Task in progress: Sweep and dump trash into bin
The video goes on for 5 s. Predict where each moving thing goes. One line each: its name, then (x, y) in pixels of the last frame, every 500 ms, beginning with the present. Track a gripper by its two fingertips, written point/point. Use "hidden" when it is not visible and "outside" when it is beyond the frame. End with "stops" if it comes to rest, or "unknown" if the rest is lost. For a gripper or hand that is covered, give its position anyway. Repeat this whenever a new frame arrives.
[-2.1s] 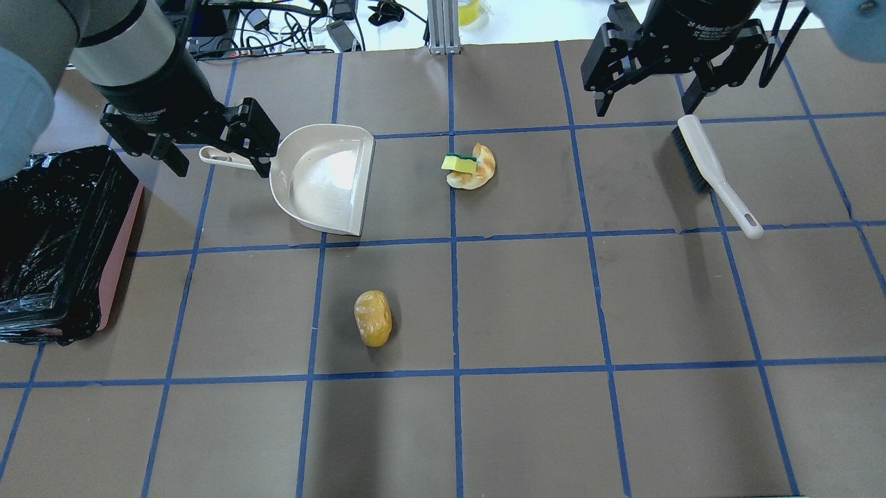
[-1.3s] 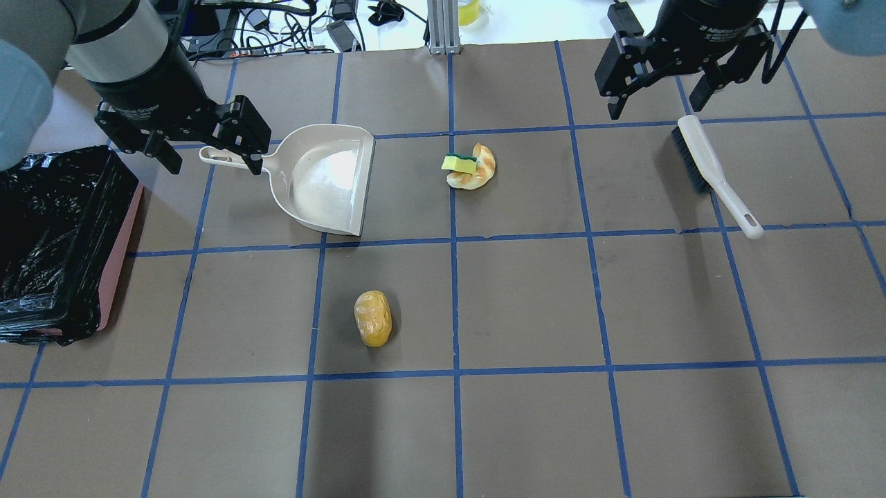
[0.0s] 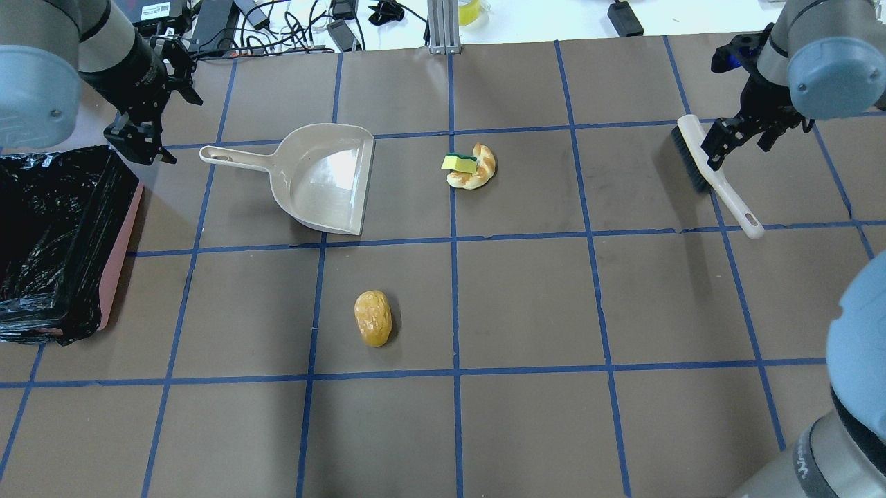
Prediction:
beige dustpan: (316, 176) (316, 176) (316, 176) (316, 176) (315, 174) (312, 167) (307, 157) (321, 158) (340, 163) (358, 169) (356, 166)
white hand brush: (713, 170) (713, 170) (713, 170) (713, 170) (713, 170) (713, 170) (713, 169) (661, 173) (596, 178) (531, 183) (491, 187)
robot's left gripper: (173, 160)/(196, 107) (204, 144)/(215, 95) (223, 156)/(231, 113) (225, 173)/(234, 134) (231, 181)/(240, 143) (236, 170)/(240, 155) (225, 152)/(228, 137) (254, 147)/(257, 132) (276, 166)/(278, 151) (281, 174)/(283, 160) (278, 174)/(279, 160)
robot's right gripper: (713, 168)/(760, 152) (713, 213)/(757, 195) (723, 223)/(764, 208) (728, 228)/(769, 218) (724, 224)/(762, 216) (729, 223)/(755, 217) (736, 221)/(750, 218) (725, 207)/(740, 203) (631, 202)/(648, 200) (533, 230)/(549, 230) (487, 239)/(502, 240)

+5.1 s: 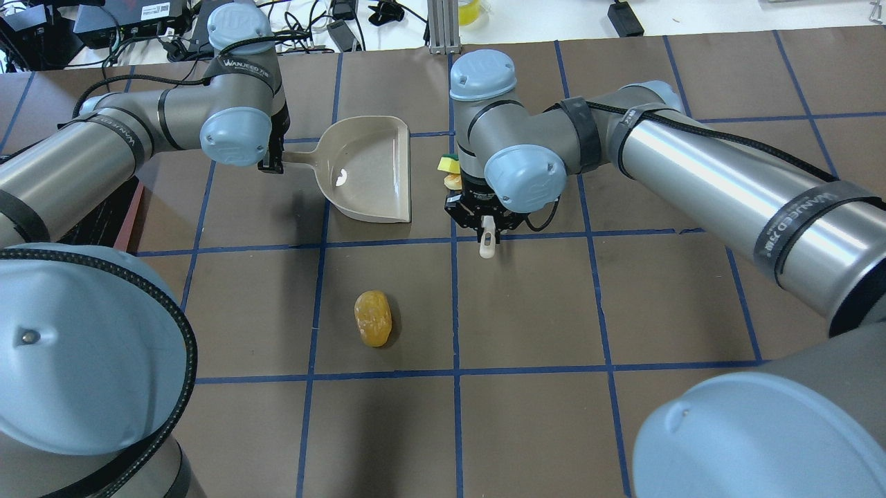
beige dustpan: (356, 166) (348, 165) (347, 165) (347, 165) (347, 165) (337, 161) (285, 172) (254, 214) (261, 256) (272, 274) (279, 281)
white hand brush: (486, 188) (455, 193) (419, 189) (382, 184) (397, 173) (436, 173) (447, 238) (435, 326) (409, 376) (395, 386) (384, 379)
yellow-green sponge: (454, 165) (427, 165) (385, 160) (341, 154) (337, 154) (328, 149) (277, 160) (245, 200) (251, 241) (261, 256) (269, 264)
croissant: (468, 172) (445, 172) (404, 168) (360, 164) (357, 163) (349, 159) (299, 171) (268, 211) (276, 252) (287, 269) (294, 275)
robot's left gripper: (277, 174)/(279, 159) (269, 171)/(271, 156) (269, 168)/(270, 154) (269, 168)/(270, 154) (270, 169)/(271, 155) (265, 164)/(267, 149) (192, 167)/(195, 152) (165, 215)/(170, 199) (168, 266)/(172, 249) (183, 283)/(186, 265) (192, 288)/(195, 270)
robot's right gripper: (481, 239)/(496, 240) (448, 245)/(462, 247) (404, 237)/(417, 240) (359, 233)/(373, 237) (395, 222)/(409, 223) (443, 223)/(458, 223) (453, 287)/(471, 288) (432, 382)/(450, 385) (397, 426)/(414, 432) (368, 434)/(384, 442) (364, 431)/(380, 439)

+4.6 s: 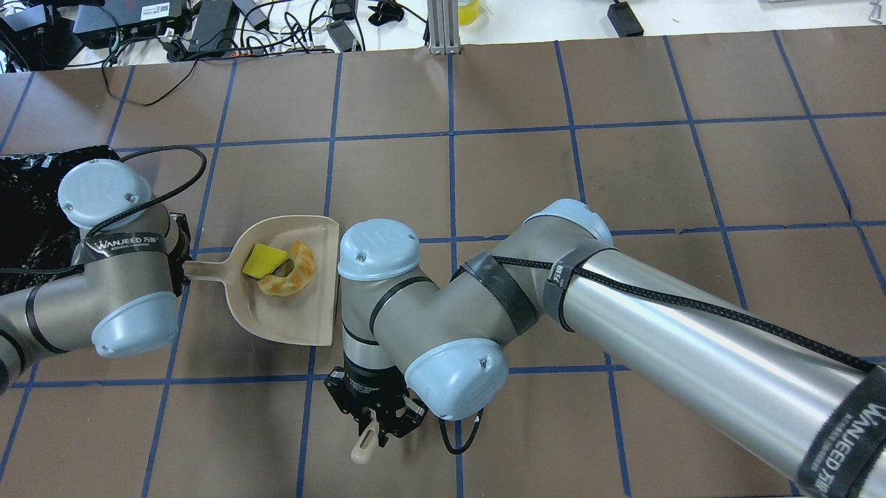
beige dustpan: (275, 278) (280, 282) (285, 286) (286, 286) (287, 285) (287, 285) (291, 282) (298, 275) (288, 235) (225, 191) (123, 183)
white hand brush: (392, 387) (381, 375) (369, 363) (336, 338) (306, 314) (300, 314) (308, 307) (353, 284) (473, 227) (600, 178) (687, 159)
yellow-green sponge: (264, 260) (271, 265) (277, 270) (275, 267) (273, 264) (283, 257) (293, 250) (301, 246) (290, 207) (228, 163) (130, 155)
croissant: (289, 273) (296, 277) (302, 281) (295, 279) (288, 277) hidden hidden (324, 264) (311, 226) (250, 180) (152, 172)
yellow-brown potato: hidden hidden hidden hidden hidden (266, 275) (271, 273) (279, 268) (264, 226) (197, 183) (94, 179)
robot's left gripper: (185, 284)/(188, 266) (194, 290)/(198, 272) (198, 291)/(201, 273) (198, 289)/(202, 272) (199, 288)/(202, 270) (201, 288)/(204, 270) (205, 284)/(209, 266) (216, 281)/(220, 264) (199, 243)/(204, 225) (140, 198)/(143, 180) (26, 205)/(30, 186)
robot's right gripper: (366, 433)/(382, 441) (363, 428)/(379, 435) (343, 408)/(359, 416) (301, 381)/(317, 388) (273, 351)/(289, 357) (269, 351)/(285, 357) (272, 346)/(288, 352) (332, 329)/(349, 334) (458, 278)/(476, 280) (605, 224)/(623, 225) (695, 213)/(711, 212)

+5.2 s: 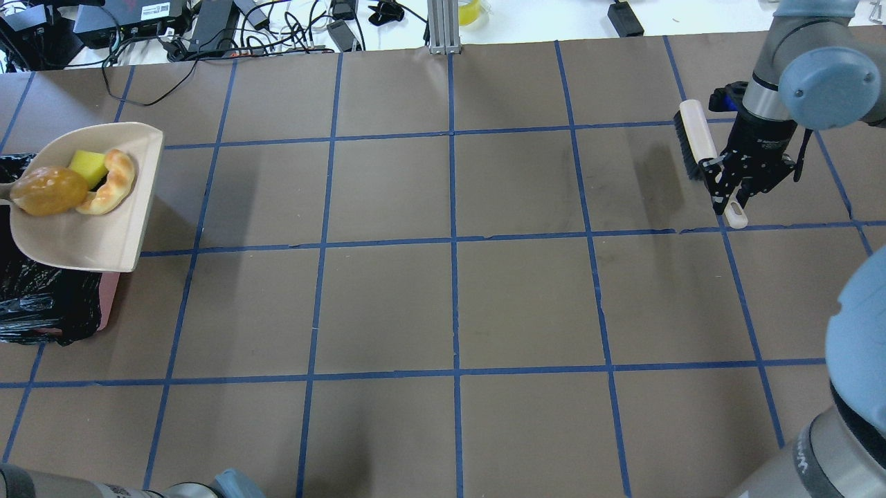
beige dustpan: (79, 195) (18, 225) (13, 208) (11, 185) (12, 170) (13, 155) (14, 141) (13, 141) (11, 143) (10, 133) (22, 118)
yellow-green sponge: (89, 167) (13, 186) (5, 174) (2, 157) (3, 139) (5, 122) (7, 104) (29, 183) (54, 273) (51, 279) (49, 282)
croissant: (109, 185) (34, 209) (18, 194) (8, 172) (10, 160) (13, 150) (16, 139) (27, 186) (39, 241) stops
yellow-brown potato: (50, 191) hidden hidden hidden hidden hidden (1, 176) (5, 223) (8, 275) stops
robot's right gripper: (717, 212)/(733, 211) (733, 219)/(748, 217) (731, 224)/(746, 222) (727, 222)/(747, 221) (723, 204)/(773, 199) (765, 141)/(833, 134) (751, 88)/(829, 82) (619, 89)/(700, 87) (593, 115)/(674, 115) stops

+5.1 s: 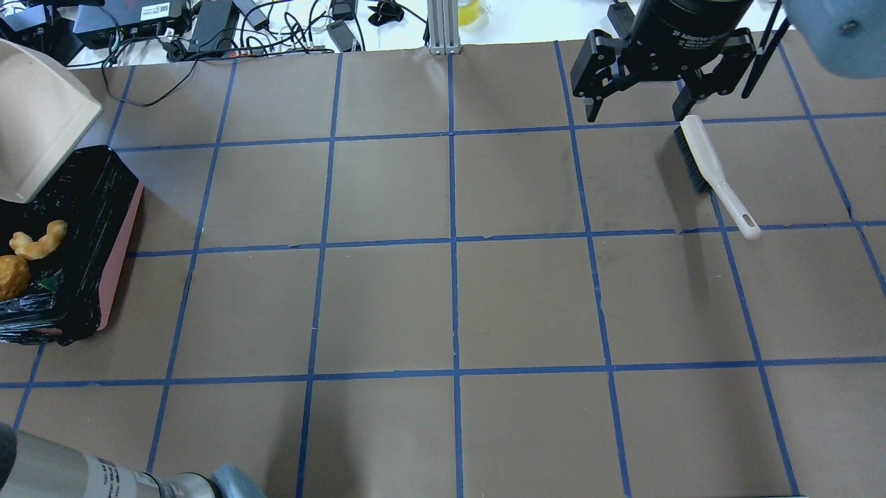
beige dustpan: (25, 116) (121, 103) (222, 114) (277, 130) (291, 159) (300, 164) (310, 168) stops
robot's left gripper: outside (24, 44)/(34, 26) (130, 88)/(137, 70) (194, 128)/(198, 112) (210, 151)/(215, 137) (228, 164)/(232, 151) (232, 168)/(236, 154) (233, 168)/(237, 155) (233, 169)/(237, 156) (217, 174)/(224, 150) (217, 163)/(229, 136)

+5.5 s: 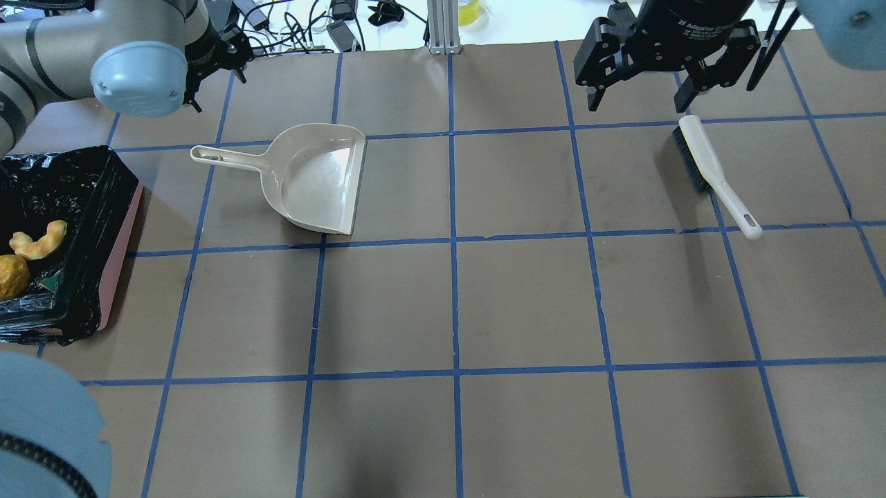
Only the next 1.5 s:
robot's left gripper: (204, 109)/(243, 83) (243, 106)/(295, 78) (211, 139)/(272, 125) (165, 165)/(234, 159)

